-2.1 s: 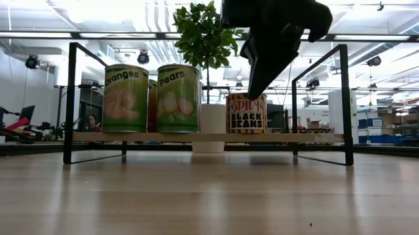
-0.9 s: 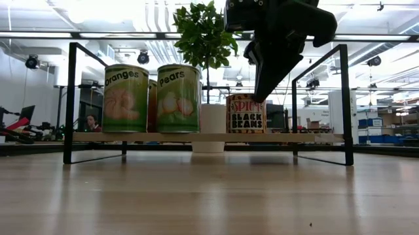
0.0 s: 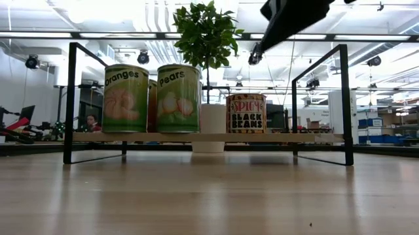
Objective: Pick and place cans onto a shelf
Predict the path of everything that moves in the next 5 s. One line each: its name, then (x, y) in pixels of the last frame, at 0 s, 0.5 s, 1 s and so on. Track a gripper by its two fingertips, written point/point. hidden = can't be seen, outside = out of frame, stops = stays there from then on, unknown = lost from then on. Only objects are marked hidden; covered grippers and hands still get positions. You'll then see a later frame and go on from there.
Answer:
robot's right gripper: (262, 47)/(262, 48) outside outside outside outside outside outside outside outside outside outside

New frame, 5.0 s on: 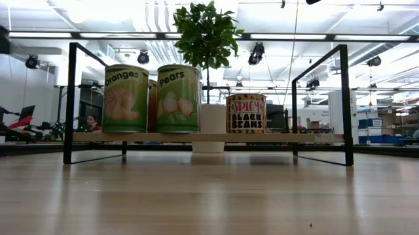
robot's left gripper: outside outside outside outside outside outside outside outside outside outside (216, 39)/(236, 31)

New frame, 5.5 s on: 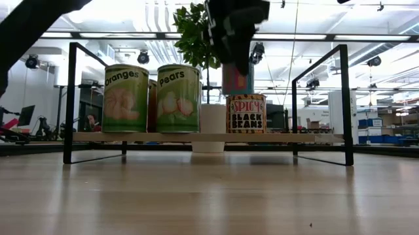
pink and teal can: (238, 78) (238, 94) (235, 104) (232, 108) (228, 115) (229, 119) (229, 119) (229, 119) (230, 119) (231, 119) (233, 119)
robot's left gripper: (233, 70)/(244, 69) (232, 88)/(247, 89) (229, 98)/(245, 99) (227, 101)/(243, 102) (222, 108)/(238, 111) (223, 107)/(242, 110) (229, 89)/(239, 90) (239, 92)/(239, 92) (234, 108)/(234, 108) (238, 105)/(238, 105) (241, 104)/(241, 104)

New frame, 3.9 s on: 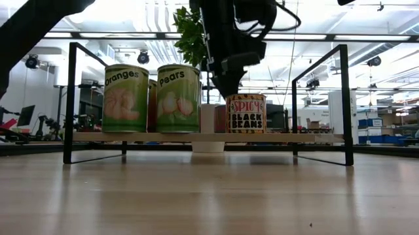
robot's left gripper: (234, 105)/(234, 105) (236, 107)/(236, 107) (240, 104)/(240, 104) (242, 103)/(242, 103) (244, 95)/(244, 95) (259, 72)/(259, 72) (259, 93)/(259, 93) (252, 99)/(252, 99) (251, 99)/(251, 99) (265, 54)/(265, 54) (264, 41)/(264, 41)

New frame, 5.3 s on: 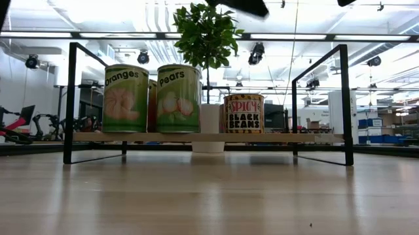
robot's left gripper: (269, 19)/(269, 19) outside outside outside outside outside outside outside outside outside outside

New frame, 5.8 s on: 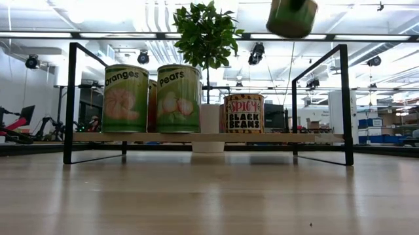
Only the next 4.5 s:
short green and yellow can: (292, 16) (290, 55) (294, 86) (299, 106) (297, 116) (295, 122) stops
robot's right gripper: (296, 9)/(286, 27) (294, 54)/(284, 62) (303, 85)/(287, 86) (309, 109)/(291, 107) (311, 119)/(293, 115) (304, 120)/(285, 116) (302, 105)/(284, 103) (297, 91)/(285, 92) (292, 108)/(292, 107) (298, 120)/(297, 119)

